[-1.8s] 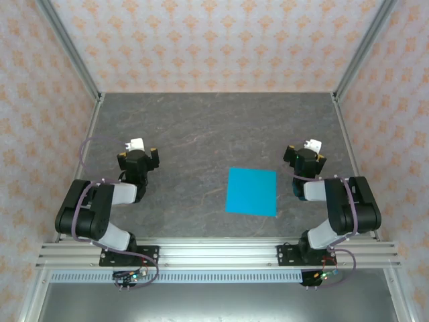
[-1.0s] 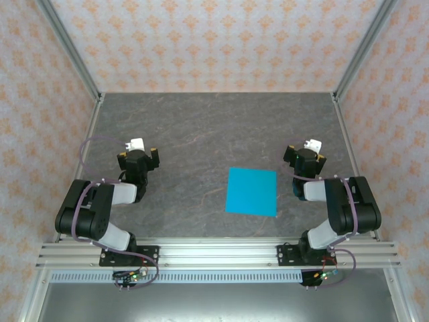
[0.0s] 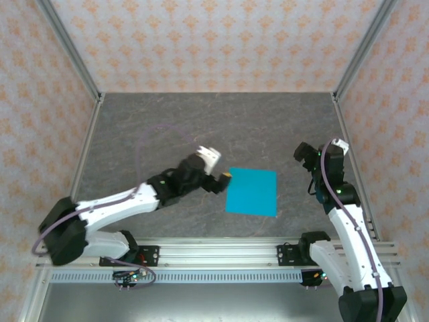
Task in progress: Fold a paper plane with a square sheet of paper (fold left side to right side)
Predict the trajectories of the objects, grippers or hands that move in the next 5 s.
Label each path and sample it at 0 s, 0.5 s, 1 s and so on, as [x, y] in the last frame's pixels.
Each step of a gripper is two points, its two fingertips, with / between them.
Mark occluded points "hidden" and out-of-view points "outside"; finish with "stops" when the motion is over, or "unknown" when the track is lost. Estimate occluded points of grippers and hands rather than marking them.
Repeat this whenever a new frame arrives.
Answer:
blue square paper sheet: [251, 191] [251, 191] [251, 191] [248, 190] [239, 187] [230, 184] [229, 183] [229, 183] [229, 184] [226, 185] [224, 187]
robot's left gripper: [206, 160]/[227, 174] [244, 175]/[262, 192] [245, 180]/[262, 196] [240, 180]/[259, 193] [226, 174]/[245, 186] [217, 171]/[235, 184] [203, 179]/[223, 181] [205, 192]/[224, 188] [205, 192]/[224, 188] [205, 192]/[224, 188] [197, 181]/[216, 177]
robot's right gripper: [305, 147]/[328, 161] [308, 157]/[331, 172] [308, 157]/[331, 172] [309, 156]/[332, 171] [309, 156]/[332, 171] [297, 159]/[320, 172] [254, 162]/[276, 169] [231, 164]/[252, 166] [228, 167]/[249, 168] [224, 174]/[241, 176] [231, 177]/[237, 178]

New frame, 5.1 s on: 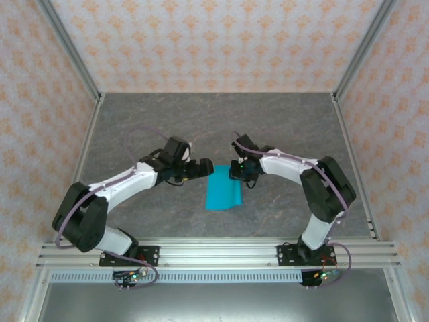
blue square paper sheet: [224, 187] [239, 164] [241, 130] [229, 127] [232, 136] [232, 162] [224, 171] [217, 179] [217, 180] [221, 179] [224, 180]
robot's left gripper: [192, 175]/[212, 171] [179, 157]/[192, 148] [191, 127]/[197, 122] [214, 118]/[217, 120] [218, 124]/[218, 124] [215, 159]/[215, 159] [207, 170]/[207, 170] [202, 170]/[202, 170] [202, 171]/[211, 169] [212, 167]/[222, 162] [217, 169]/[226, 164]
robot's right gripper: [233, 177]/[237, 178] [243, 153]/[246, 155] [244, 118]/[245, 118] [238, 115]/[239, 114] [244, 121]/[248, 119] [247, 139]/[265, 141] [242, 166]/[245, 167] [235, 176]/[237, 177] [234, 176]/[236, 176] [234, 176]/[235, 176] [235, 164]/[240, 166]

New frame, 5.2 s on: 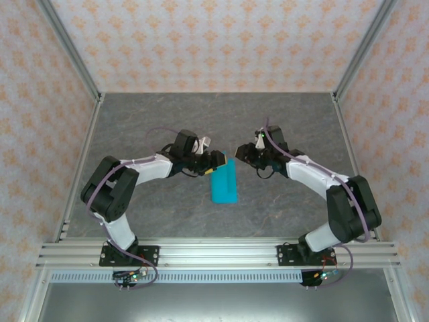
robot's left gripper: [217, 169]/[227, 163] [218, 168]/[225, 164] [215, 168]/[224, 164] [208, 177]/[219, 175] [210, 180]/[219, 179] stops
robot's right gripper: [236, 155]/[242, 158] [226, 164]/[230, 167] [228, 168]/[229, 168] [233, 171]/[234, 172] [234, 172]/[236, 174] [244, 164]/[250, 167] [246, 166]/[252, 168] [245, 167]/[251, 169] stops

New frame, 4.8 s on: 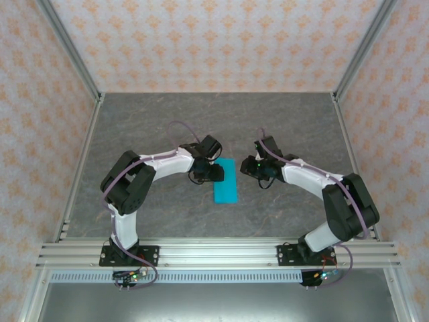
robot's left gripper: [210, 180]/[220, 179] [210, 180]/[220, 180] [210, 180]/[220, 179] [210, 180]/[220, 179] [210, 180]/[220, 179] [210, 180]/[220, 179] [210, 179]/[220, 179] [205, 163]/[215, 163] [224, 173]/[227, 173] [216, 180]/[219, 180] [208, 182]/[211, 181]
robot's right gripper: [243, 169]/[249, 171] [241, 169]/[245, 171] [239, 170]/[243, 172] [239, 170]/[243, 172] [239, 173]/[241, 174] [234, 178]/[234, 179] stops

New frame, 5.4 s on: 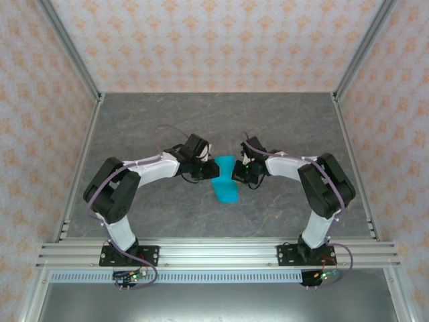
robot's left gripper: [216, 175]/[219, 175] [220, 181]/[223, 180] [219, 182]/[222, 181] [219, 182]/[222, 181] [219, 184]/[221, 184] [218, 191]/[219, 191] [215, 190]/[216, 190] [221, 191]/[222, 191] [222, 194]/[224, 195] [221, 206]/[222, 206] [216, 189]/[218, 189]
robot's right gripper: [234, 180]/[234, 180] [234, 180]/[234, 180] [233, 171]/[233, 171] [228, 169]/[228, 169] stops

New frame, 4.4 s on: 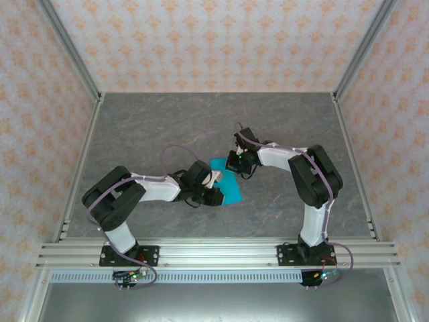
robot's left gripper: [222, 202]/[223, 202] [217, 201]/[218, 201] [220, 187]/[221, 187] [222, 188]/[223, 188] [222, 188]/[223, 188] [222, 188]/[223, 188] [215, 177]/[216, 177] [209, 164]/[210, 164] [198, 153]/[199, 153] [220, 161]/[221, 161] [218, 164]/[219, 163]
robot's right gripper: [228, 169]/[229, 169] [228, 170]/[228, 170] [228, 169]/[228, 170] [226, 165]/[227, 165] [235, 178]/[236, 178] [237, 195]/[237, 195] stops

